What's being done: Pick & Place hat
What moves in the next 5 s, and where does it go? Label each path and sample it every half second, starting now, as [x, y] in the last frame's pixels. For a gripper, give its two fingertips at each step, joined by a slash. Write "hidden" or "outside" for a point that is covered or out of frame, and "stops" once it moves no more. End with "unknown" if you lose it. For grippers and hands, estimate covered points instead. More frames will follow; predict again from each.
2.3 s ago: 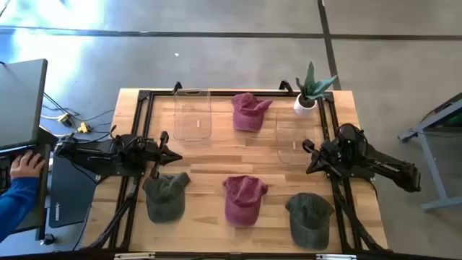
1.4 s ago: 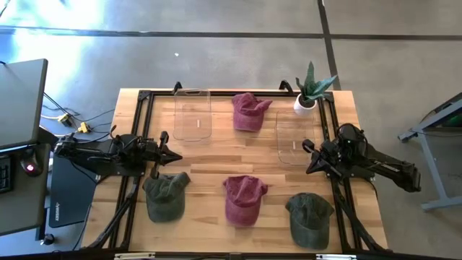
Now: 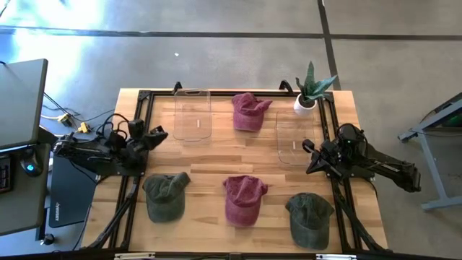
maroon baseball cap: [244, 201] [244, 201] [244, 201] [244, 201] [244, 200] [248, 194] [248, 190] [243, 183] [240, 180] [240, 197] [234, 181]
robot's left gripper: [168, 135]/[168, 135] [200, 148]/[200, 148] [234, 200]/[233, 202] [249, 218]/[241, 231] [243, 216]/[239, 227] [245, 208]/[243, 215] [238, 192]/[238, 192] [224, 165]/[224, 165] [220, 164]/[220, 164] [227, 183]/[227, 183] [242, 191]/[242, 191]
robot's right gripper: [307, 173]/[307, 172] [307, 173]/[307, 172] [307, 173]/[307, 172] [307, 173]/[307, 172] [307, 173]/[307, 172] [307, 173]/[307, 173] [307, 173]/[307, 172] [307, 173]/[307, 173] [307, 172]/[307, 172] [307, 172]/[307, 172] [303, 158]/[303, 158]

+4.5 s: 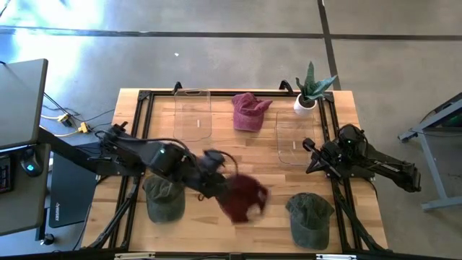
maroon baseball cap: [240, 197] [234, 181] [229, 165] [222, 150] [217, 141] [224, 142] [230, 144] stops
robot's left gripper: [227, 183]/[227, 183] [242, 191]/[242, 191] [208, 161]/[208, 161] [188, 135]/[188, 135] [185, 132]/[185, 132] [199, 140]/[199, 140] [198, 137]/[198, 137] [201, 141]/[201, 141] stops
robot's right gripper: [307, 172]/[307, 172] [303, 158]/[303, 158] [304, 116]/[304, 116] [297, 115]/[297, 115] [240, 137]/[240, 137] [250, 135]/[250, 135] [274, 154]/[274, 154] [235, 135]/[235, 135] [241, 142]/[241, 142] [264, 147]/[264, 147] [232, 141]/[232, 141]

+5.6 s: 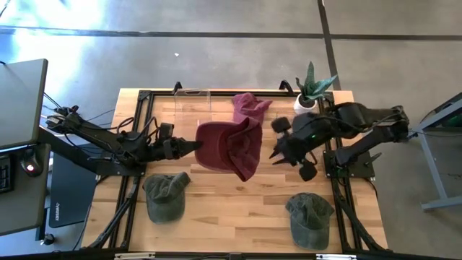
maroon baseball cap: [230, 147] [230, 148] [229, 149] [266, 181] [277, 173] [275, 137] [285, 120] [293, 117] [298, 125] [296, 130] [295, 126]
robot's left gripper: [204, 143]/[204, 143] [204, 144]/[204, 144] [204, 144]/[204, 144] [205, 154]/[206, 155] [206, 150]/[208, 155] [207, 151]/[207, 157] [206, 161]/[206, 169] [206, 150]/[207, 157] [202, 134]/[205, 140] stops
robot's right gripper: [273, 166]/[270, 161] [262, 154]/[252, 148] [249, 150]/[248, 149] [269, 179]/[269, 179] [287, 171]/[287, 171] [286, 130]/[286, 130] [296, 106]/[296, 106] [310, 112]/[310, 112] [312, 121]/[312, 121] [308, 122]/[308, 122] [303, 112]/[303, 112]

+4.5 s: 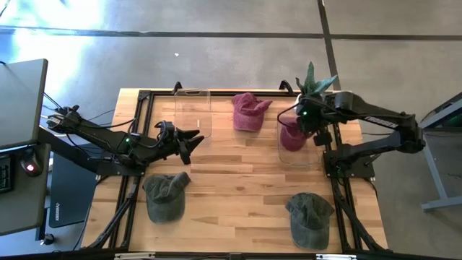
dark green baseball cap: [310, 220] [310, 220] [310, 220] [310, 220] [310, 220] [310, 220] [310, 220] [310, 220] [309, 220] [299, 214] [257, 184]
robot's left gripper: [200, 131]/[204, 137] [201, 133]/[205, 139] [203, 137]/[206, 144] [203, 137]/[206, 144] [205, 135]/[208, 141] [208, 130]/[211, 136] [209, 134]/[211, 141] [208, 142]/[209, 149] [207, 150]/[207, 158] [205, 157]/[204, 164] [206, 151]/[204, 159]
robot's right gripper: [308, 122]/[308, 122] [303, 112]/[303, 112] [295, 109]/[295, 106] [300, 107]/[303, 98] [305, 135]/[307, 131] [306, 120]/[307, 119] [298, 156]/[298, 155] [311, 206]/[317, 199] [303, 219]/[311, 207] [297, 216]/[300, 213] [259, 188]/[260, 188]

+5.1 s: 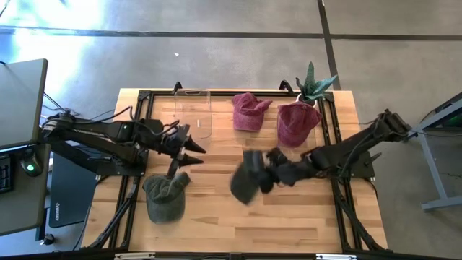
dark green baseball cap: [248, 178] [240, 140] [239, 145] [241, 145] [231, 128] [233, 135] [229, 137] [226, 151] [227, 152] [226, 164] [228, 175]
robot's left gripper: [206, 154]/[204, 163] [218, 157]/[220, 164] [228, 159]/[231, 166] [222, 159]/[222, 159] [215, 145]/[215, 145] [218, 152]/[218, 153] [218, 161]/[218, 164] [215, 164]/[216, 176] [221, 160]/[221, 168] [224, 162]/[224, 162] [223, 115]/[223, 115]
robot's right gripper: [253, 176]/[254, 176] [245, 142]/[245, 142] [244, 147]/[244, 147] [251, 156]/[254, 151] [235, 164]/[238, 162] [227, 152]/[230, 154] [229, 156]/[230, 156] [233, 170]/[233, 170] [234, 172]/[234, 172] [238, 185]/[238, 185] [246, 193]/[246, 193]

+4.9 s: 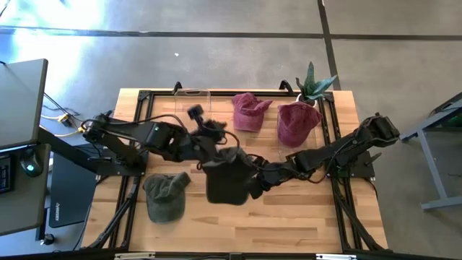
dark green baseball cap: [228, 175] [228, 176] [227, 177] [228, 178] [228, 178] [226, 169] [222, 168] [221, 170] [223, 174] [224, 175] [225, 165]
robot's left gripper: [226, 122]/[226, 122] [224, 141]/[224, 141] [228, 171]/[228, 171] [229, 141]/[229, 141] [222, 149]/[222, 149] [212, 154]/[212, 154] [182, 128]/[182, 128] [211, 110]/[211, 110] [227, 166]/[227, 166] [225, 159]/[225, 159] [212, 141]/[213, 145]
robot's right gripper: [244, 191]/[244, 191] [251, 195]/[251, 195] [243, 185]/[243, 185] [245, 197]/[245, 197] [245, 197]/[246, 197] [242, 189]/[242, 189] [233, 185]/[233, 185] [234, 186]/[234, 186] [238, 192]/[238, 192] [237, 193]/[237, 192] [242, 180]/[242, 180]

